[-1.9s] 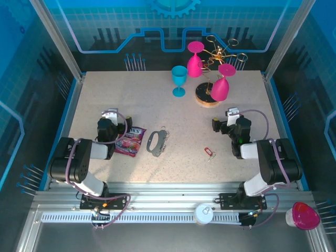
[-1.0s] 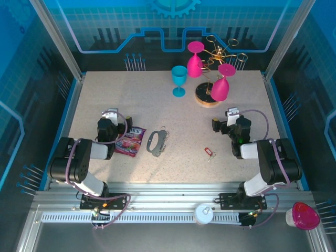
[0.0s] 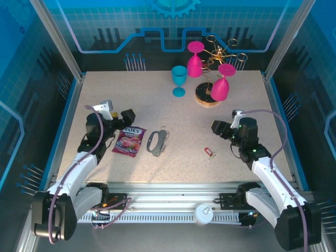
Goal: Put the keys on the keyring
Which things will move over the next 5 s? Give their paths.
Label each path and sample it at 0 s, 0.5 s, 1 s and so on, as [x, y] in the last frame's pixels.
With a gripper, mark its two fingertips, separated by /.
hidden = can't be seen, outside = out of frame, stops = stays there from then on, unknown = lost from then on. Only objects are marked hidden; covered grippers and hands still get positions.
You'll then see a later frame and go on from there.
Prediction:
metal keyring holder: [158, 142] [158, 142] [158, 142] [158, 142] [158, 142] [158, 142] [158, 142] [158, 143] [161, 150] [161, 150] [163, 156]
robot's left gripper: [118, 113]/[132, 110] [146, 148]/[161, 143] [144, 157]/[154, 149] [150, 156]/[157, 149] [151, 157]/[158, 151] [153, 157]/[157, 153] [153, 157]/[155, 155] [153, 156]/[154, 156] [158, 143]/[158, 143] [162, 138]/[162, 138] [164, 141]/[164, 141]
robot's right gripper: [214, 122]/[223, 124] [196, 142]/[206, 143] [200, 142]/[210, 143] [202, 142]/[213, 143] [203, 142]/[214, 142] [204, 142]/[215, 142] [204, 142]/[215, 143] [204, 142]/[215, 142] [189, 145]/[196, 139] [172, 149]/[174, 142] [168, 146]/[169, 141]

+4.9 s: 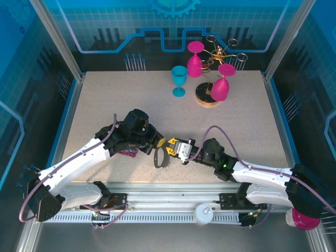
metal keyring holder: [162, 156] [164, 155] [166, 150] [175, 146] [175, 153] [171, 160] [170, 163] [172, 157] [176, 151] [175, 152] [173, 153]
robot's left gripper: [163, 141]/[163, 141] [164, 141]/[164, 141] [162, 145]/[167, 136] [142, 117]/[157, 117] [164, 130]/[168, 147] [170, 141]/[171, 151] [172, 146]/[172, 150] [172, 148]/[172, 148] [173, 145]/[173, 145] [174, 145]/[174, 145] [174, 142]/[174, 146]
robot's right gripper: [168, 147]/[169, 142] [167, 145]/[169, 141] [168, 142]/[168, 141] [179, 135]/[179, 134] [181, 141]/[181, 140] [178, 146]/[178, 146] [175, 148]/[175, 148] [179, 148]/[180, 140] [178, 149]/[179, 142] [176, 147]/[176, 144] [176, 145]/[176, 145]

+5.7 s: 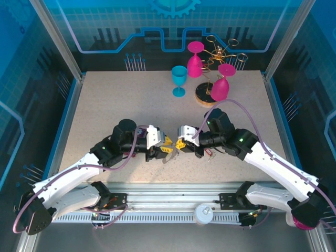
metal keyring holder: [171, 154] [171, 159] [174, 159] [174, 157] [173, 157] [172, 158] [172, 159] [174, 154] [172, 149] [169, 144] [164, 135]
robot's left gripper: [172, 144]/[173, 150] [173, 146]/[173, 151] [173, 149]/[173, 150] [173, 146]/[173, 146] [174, 146]/[174, 146] [173, 147]/[173, 148] [173, 149]/[173, 150] [173, 148]/[173, 148] [170, 140]/[170, 140] [166, 131]/[166, 131] [161, 129]/[161, 129]
robot's right gripper: [177, 146]/[177, 146] [177, 150]/[177, 150] [177, 151]/[177, 144] [178, 151]/[178, 146] [175, 149]/[175, 146] [175, 149]/[175, 148] [175, 150]/[175, 149] [184, 143]/[190, 134] [201, 140]/[206, 139] [205, 144]/[210, 143] [214, 145]/[217, 145]

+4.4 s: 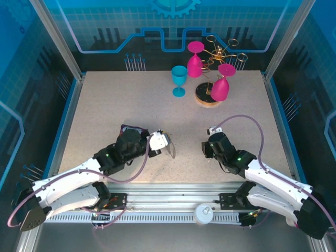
metal keyring holder: [170, 147] [164, 136] [162, 133] [163, 136] [165, 141] [166, 144] [167, 148] [170, 154] stops
key with red tag: [210, 154] [210, 154] [210, 154] [209, 154] [207, 154] [207, 154] hidden hidden hidden [200, 157] [197, 155]
robot's left gripper: [168, 135]/[168, 136] [162, 129]/[162, 129] [160, 128]/[160, 128] [160, 128]/[160, 128] [160, 129]/[160, 129] [161, 129]/[161, 129] [165, 140]/[165, 140] [167, 144]/[167, 144] [167, 146]/[167, 146] stops
robot's right gripper: [205, 143]/[210, 142] [213, 145]/[216, 145] [214, 148]/[220, 150] [210, 151]/[216, 153] [201, 146]/[201, 146] [206, 149]/[215, 150] [204, 148]/[206, 148] [207, 151]/[207, 151] [209, 153]/[209, 153] [208, 154]/[209, 154] [193, 151]/[193, 151]

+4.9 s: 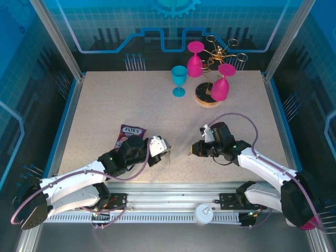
key with red tag: [196, 153] [204, 162] [204, 161] [204, 161] hidden hidden hidden [178, 155] stops
robot's right gripper: [191, 150]/[192, 150] [204, 158]/[206, 158] [203, 156]/[210, 155] [203, 159]/[206, 158] [206, 159]/[206, 159] [195, 147]/[195, 147] [183, 152]/[183, 152] [177, 152]/[177, 152] stops

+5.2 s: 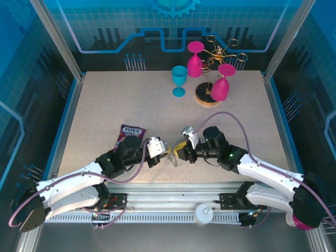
metal keyring holder: [172, 157] [171, 155] [171, 155] [171, 156] [171, 156] [172, 155] [172, 155] [172, 157] [172, 157] [170, 156] [167, 153]
robot's right gripper: [175, 151]/[176, 149] [184, 145]/[188, 139] [177, 146]/[179, 139] [172, 149]/[173, 145] [172, 147]/[172, 147] [173, 148]/[173, 148] [173, 149]/[173, 149] [173, 150]/[173, 149] [173, 149]/[173, 149] [173, 150]/[173, 144] [189, 146]/[195, 143]

